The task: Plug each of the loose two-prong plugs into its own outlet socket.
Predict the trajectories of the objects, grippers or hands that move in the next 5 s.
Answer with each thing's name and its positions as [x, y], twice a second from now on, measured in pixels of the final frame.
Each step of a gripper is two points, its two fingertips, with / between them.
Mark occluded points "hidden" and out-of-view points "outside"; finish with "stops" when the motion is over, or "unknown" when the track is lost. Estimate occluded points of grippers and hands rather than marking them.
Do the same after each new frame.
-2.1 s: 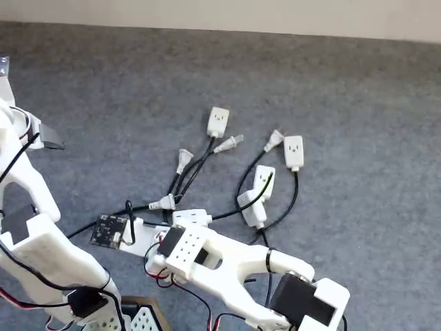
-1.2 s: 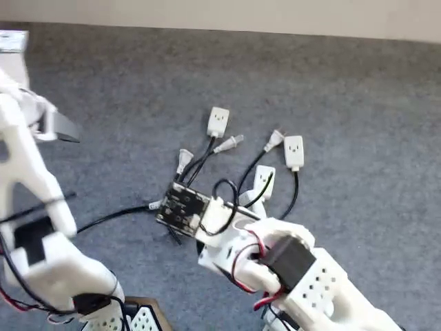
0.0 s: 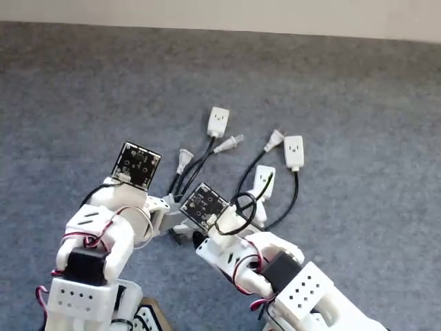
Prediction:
white two-prong plug with black cord: [187, 226] [187, 219] [187, 213] [189, 211] hidden hidden hidden hidden hidden hidden hidden
left gripper: [181, 212]/[138, 200] [181, 204]/[133, 196] [182, 199]/[131, 194] [185, 203]/[134, 196] [152, 183]/[90, 191] [142, 175]/[77, 190] [142, 174]/[76, 190] [142, 174]/[76, 190] [134, 169]/[70, 183] [97, 146]/[39, 153] [68, 138]/[14, 141]
right gripper: [190, 233]/[198, 221] [189, 225]/[198, 213] [189, 218]/[199, 207] [191, 215]/[200, 204] [189, 217]/[195, 205] [188, 220]/[190, 207] [191, 226]/[191, 212] [192, 222]/[193, 209] [194, 217]/[195, 204] [196, 218]/[198, 205] [190, 220]/[193, 207]

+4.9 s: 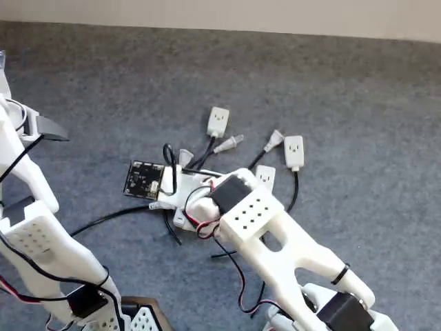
white outlet socket with black cord: [192, 221] [191, 220] [191, 219] [192, 218] [196, 217] [198, 216] [198, 216] [198, 216] [198, 214] [197, 212] hidden
white outlet socket with black cord: hidden hidden hidden hidden hidden [251, 209] [251, 209] [251, 209] [251, 207] [247, 195] [241, 179]
left gripper: [68, 138]/[14, 141] [68, 139]/[13, 141] [67, 140]/[13, 141] [75, 142]/[24, 140] [96, 146]/[52, 135] [121, 161]/[86, 142] [151, 193]/[129, 166] [181, 224]/[173, 189] [197, 237]/[197, 203] [166, 196]/[164, 173] [123, 150]/[116, 131]
right gripper: [191, 220]/[194, 207] [188, 221]/[192, 206] [186, 223]/[191, 206] [188, 211]/[198, 193] [196, 181]/[216, 162] [213, 168]/[239, 152] [241, 183]/[268, 172] [270, 197]/[297, 192] [287, 205]/[314, 204] stops

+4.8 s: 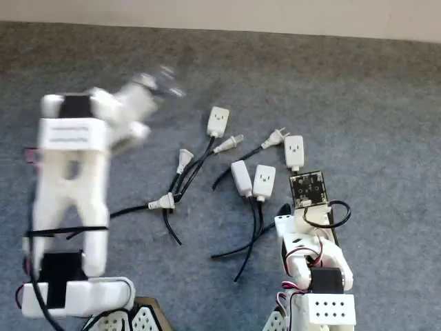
white outlet socket with black cord: hidden [0, 157] [0, 165] [1, 172] hidden [1, 172] stops
white outlet socket with black cord: [241, 179] [241, 179] [241, 179] [241, 179] [241, 179] [241, 180] [238, 181] [235, 182] [232, 182] [234, 182] [248, 184]
left gripper: [123, 150]/[116, 131] outside outside outside outside [179, 162]/[164, 147] [213, 177]/[196, 163] [237, 188]/[220, 175] [222, 183]/[209, 173] [221, 182]/[210, 175] [241, 184]/[228, 173]
right gripper: [287, 204]/[314, 203] [287, 204]/[314, 203] [287, 204]/[314, 203] [287, 204]/[314, 203] [287, 206]/[314, 204] [289, 212]/[316, 209] [296, 216]/[323, 214] [302, 219]/[328, 218] [302, 219]/[328, 218] [300, 219]/[327, 218] [298, 218]/[324, 217]

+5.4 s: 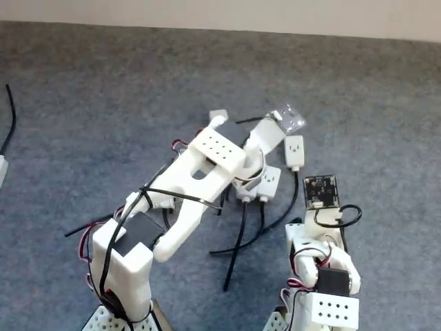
white outlet socket with black cord: [248, 184] [244, 184] [240, 182] [236, 180] [229, 174] [219, 163] [219, 163] [215, 161] [207, 161] [187, 206] [170, 251]
white outlet socket with black cord: [218, 125] [216, 124] [205, 123] [194, 122] [185, 121] hidden hidden hidden hidden [185, 121] [185, 121]
white two-prong plug with black cord: hidden [274, 137] [274, 138] [274, 138] [272, 137] [269, 132] stops
white two-prong plug with black cord: [163, 203] [162, 202] [160, 201] [157, 200] [155, 200] hidden hidden hidden hidden hidden [141, 186]
left gripper: [248, 186]/[232, 171] [233, 189]/[218, 177] [234, 188]/[217, 175] [235, 188]/[217, 174] [227, 183]/[210, 169] [205, 163]/[190, 153] [217, 167]/[199, 155] [221, 169]/[203, 154] [212, 170]/[199, 151] [185, 217]/[182, 194] [165, 264]/[168, 239]

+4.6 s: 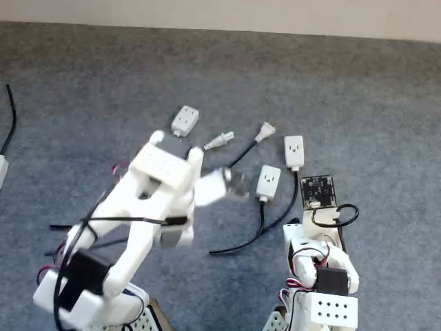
white outlet socket with black cord: [176, 234] [169, 255] stops
left gripper: [171, 246]/[174, 222] [163, 269]/[167, 243] [163, 260]/[166, 234] [163, 186]/[146, 174] [148, 189]/[128, 182] [146, 189]/[124, 185] [153, 189]/[131, 185] [153, 189]/[131, 185] [152, 190]/[131, 186] [149, 191]/[128, 187] [147, 192]/[127, 188]
right gripper: [296, 219]/[322, 217] [296, 219]/[322, 217] [296, 218]/[322, 216] [297, 206]/[324, 205] [278, 159]/[306, 159] [263, 132]/[291, 140] [248, 134]/[275, 142] [241, 136]/[265, 141] [221, 145]/[235, 142] [201, 170]/[212, 162] [208, 209]/[219, 200]

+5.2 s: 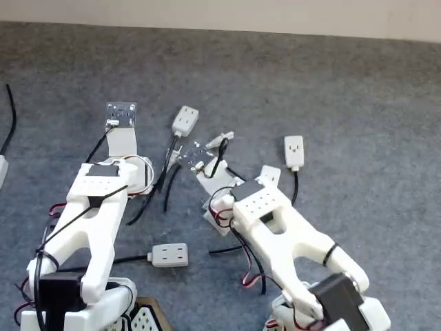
white two-prong plug with black cord: hidden hidden hidden hidden hidden [177, 220] [188, 211] [190, 210] [191, 210] [193, 209] [201, 208]
left gripper: [147, 192]/[127, 188] [149, 190]/[127, 188] [147, 190]/[127, 188] [154, 183]/[126, 181] [168, 168]/[125, 164] [178, 166]/[131, 159] [181, 191]/[130, 182] [185, 199]/[133, 189] [188, 207]/[137, 197] [190, 212]/[138, 202] [184, 205]/[130, 197]
right gripper: [215, 223]/[226, 214] [207, 230]/[218, 219] [214, 221]/[225, 210] [212, 217]/[223, 206] [199, 217]/[209, 206] [180, 231]/[189, 218] [190, 221]/[199, 209] [197, 217]/[207, 204] [204, 212]/[215, 200] [214, 210]/[225, 198] [234, 220]/[243, 205]

